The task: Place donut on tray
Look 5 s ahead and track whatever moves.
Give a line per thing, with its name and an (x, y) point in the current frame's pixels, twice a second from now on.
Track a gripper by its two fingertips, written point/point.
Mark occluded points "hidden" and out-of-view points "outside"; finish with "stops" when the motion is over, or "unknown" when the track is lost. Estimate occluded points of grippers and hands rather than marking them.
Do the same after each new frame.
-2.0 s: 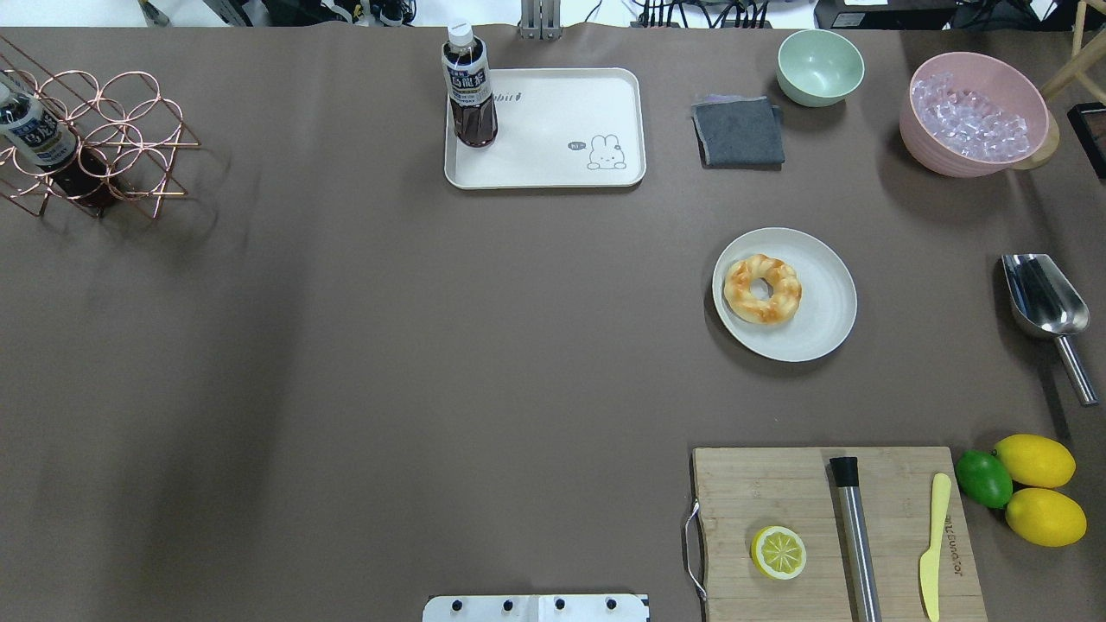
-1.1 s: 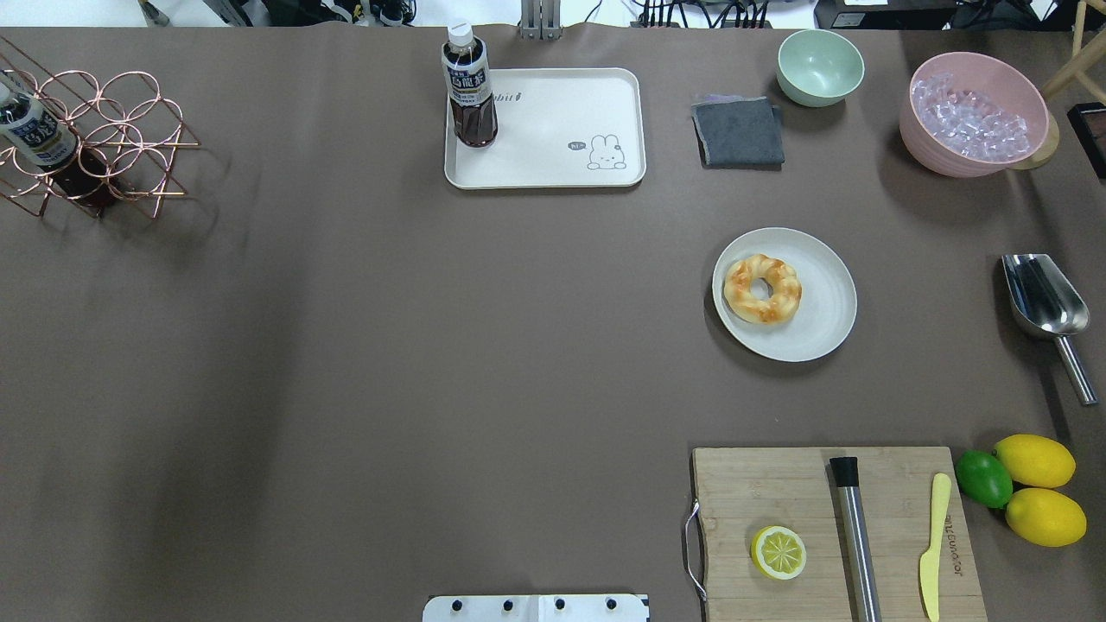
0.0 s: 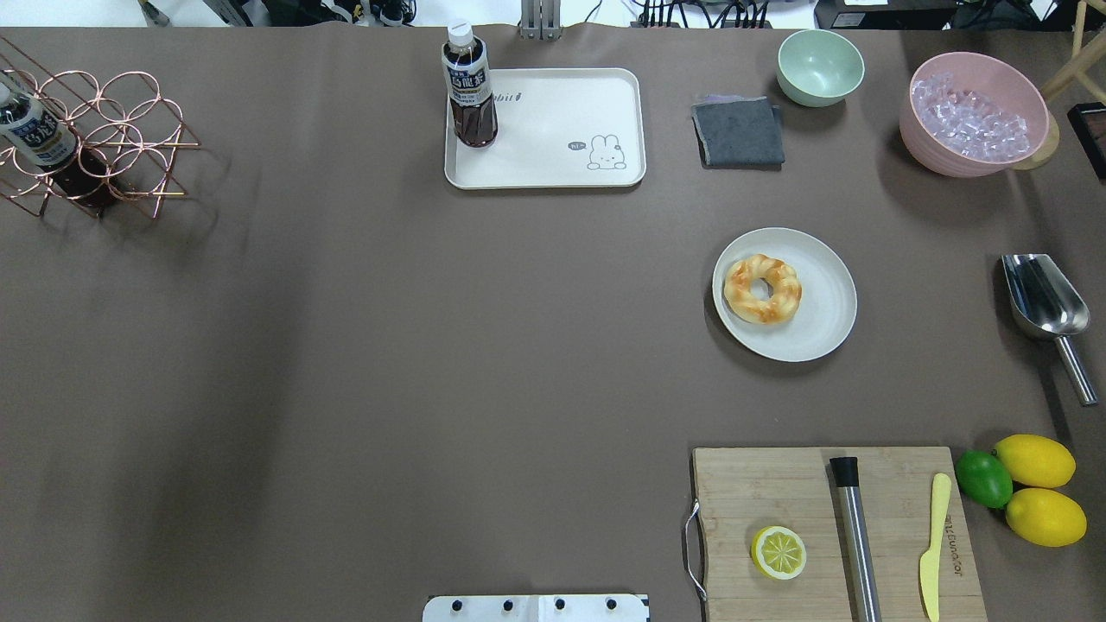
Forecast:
white round plate: (785, 294) (785, 294) (785, 294) (785, 294) (785, 294) (785, 294) (780, 292) (768, 288) (749, 269) (718, 222) (663, 183)
golden twisted donut: (762, 289) (762, 289) (762, 289) (762, 289) (762, 289) (762, 289) (757, 287) (745, 283) (727, 266) (699, 219) (647, 179)
robot's right gripper: outside outside (986, 255)/(1052, 272) (879, 278)/(938, 297) (815, 285)/(869, 306) (815, 299)/(863, 318) (824, 306)/(858, 321) (832, 311)/(834, 311) (823, 294)/(825, 295) (786, 249)/(787, 250) (728, 212)/(730, 213)

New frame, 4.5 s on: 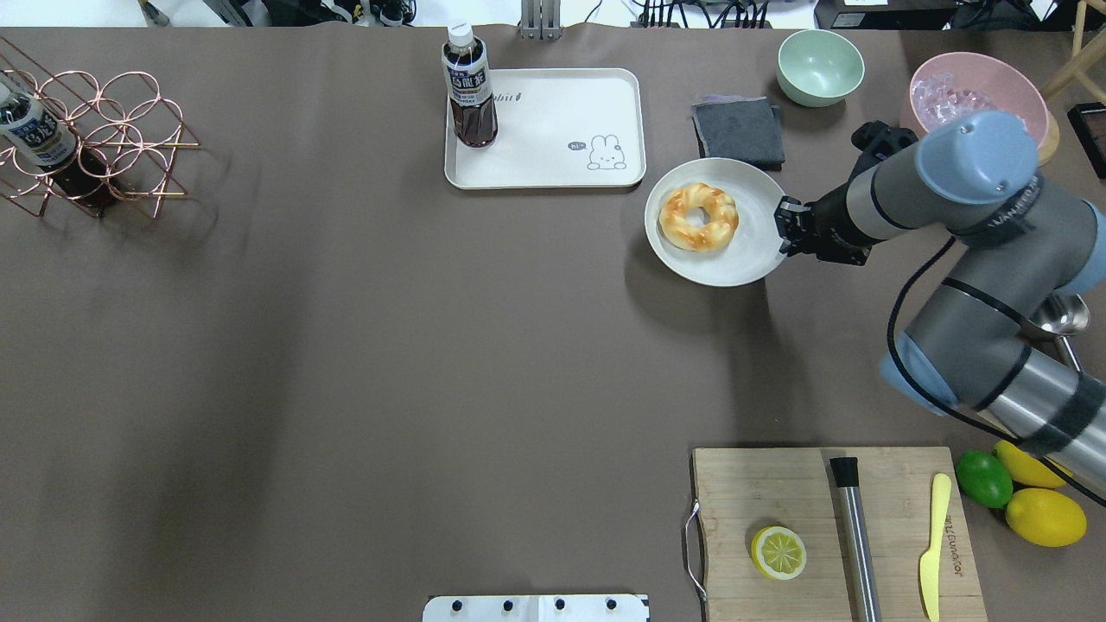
white round plate: (717, 221) (662, 182) (612, 160) (582, 136) (567, 115) stops
golden twisted donut: (698, 218) (646, 179) (598, 155) (573, 132) (557, 111) stops
robot's right gripper: (785, 248)/(786, 249) (727, 211)/(728, 212) (671, 190)/(672, 191) (639, 167)/(640, 168) (619, 145)/(620, 146) (606, 133)/(623, 147) (633, 133)/(681, 167) (726, 166)/(785, 195) (905, 201)/(976, 217) (1091, 246)/outside outside

